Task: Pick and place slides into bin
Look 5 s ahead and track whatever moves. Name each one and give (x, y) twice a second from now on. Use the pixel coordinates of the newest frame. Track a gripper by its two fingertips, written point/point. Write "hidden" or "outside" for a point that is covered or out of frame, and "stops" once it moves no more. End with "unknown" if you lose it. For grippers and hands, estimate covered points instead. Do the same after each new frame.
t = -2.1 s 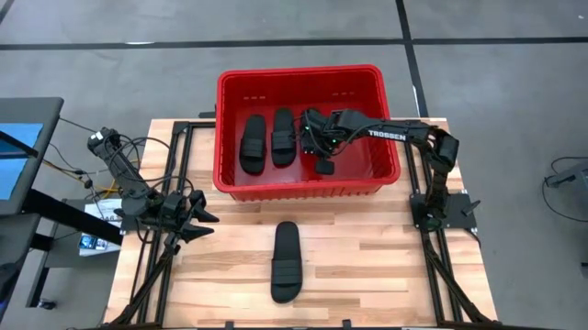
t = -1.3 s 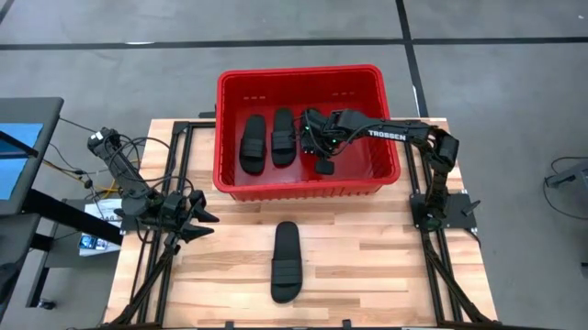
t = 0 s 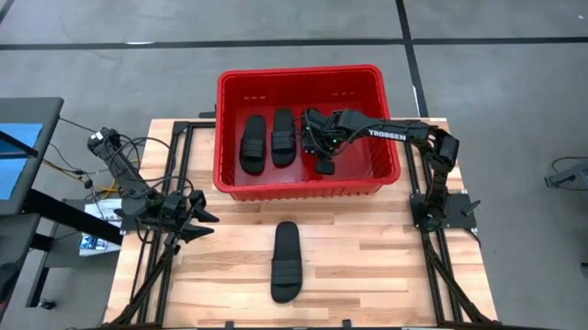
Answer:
robot's right gripper: (317, 154)/(317, 152) (317, 154)/(317, 152) (317, 156)/(317, 151) (317, 156)/(317, 151) (317, 156)/(317, 151) (317, 156)/(317, 151) (317, 156)/(317, 150) (317, 144)/(317, 138) (323, 132)/(324, 125) (319, 174)/(319, 167) (307, 235)/(306, 228)

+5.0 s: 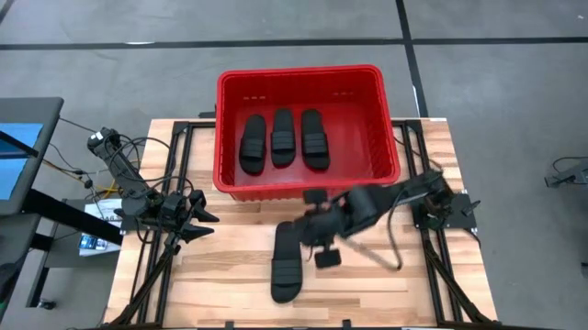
robot's left gripper: (219, 221)/(214, 231) (220, 223)/(216, 232) (223, 226)/(219, 235) (227, 231)/(223, 240) (226, 241)/(221, 250) (208, 244)/(200, 254) (206, 238)/(200, 248) stops
robot's right gripper: (307, 235)/(306, 228) (290, 264)/(288, 257) (286, 267)/(285, 260) (284, 265)/(282, 258) (287, 268)/(286, 262) (286, 271)/(285, 264) (288, 273)/(287, 267) (286, 265)/(286, 259) stops

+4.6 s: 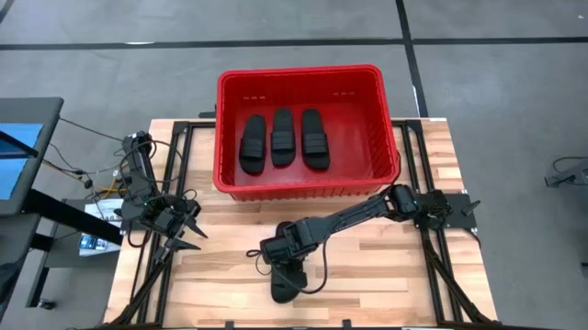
black slide sandal: (287, 262) (287, 262) (287, 262) (287, 262) (287, 261) (287, 261) (290, 263) (292, 268) (293, 271) stops

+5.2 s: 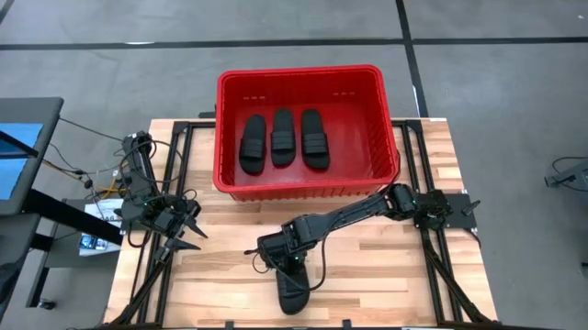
black slide sandal: (293, 273) (293, 273) (293, 273) (289, 260) (296, 244) (308, 218) (323, 179) (359, 123) (354, 114) (356, 123) (356, 128)
robot's right gripper: (288, 278)/(287, 272) (289, 278)/(288, 273) (289, 275)/(289, 275) (288, 269)/(288, 269) (293, 263)/(293, 263) (312, 235)/(312, 234) (326, 195)/(326, 195) (356, 139)/(356, 139) (355, 124)/(355, 124) (355, 128)/(355, 128) (355, 134)/(355, 134)

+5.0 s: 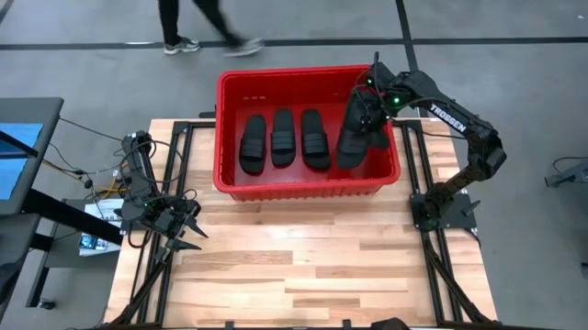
black slide sandal: (356, 128) (351, 140) (352, 142) (352, 142) (352, 141) (352, 138) (352, 139) (350, 138) (349, 141) stops
robot's right gripper: (355, 134)/(355, 134) (350, 142)/(350, 142) (350, 143)/(350, 143) (350, 143)/(350, 143) (350, 143)/(350, 143) (351, 140)/(351, 140) (351, 141)/(351, 141) (349, 139)/(349, 139) stops

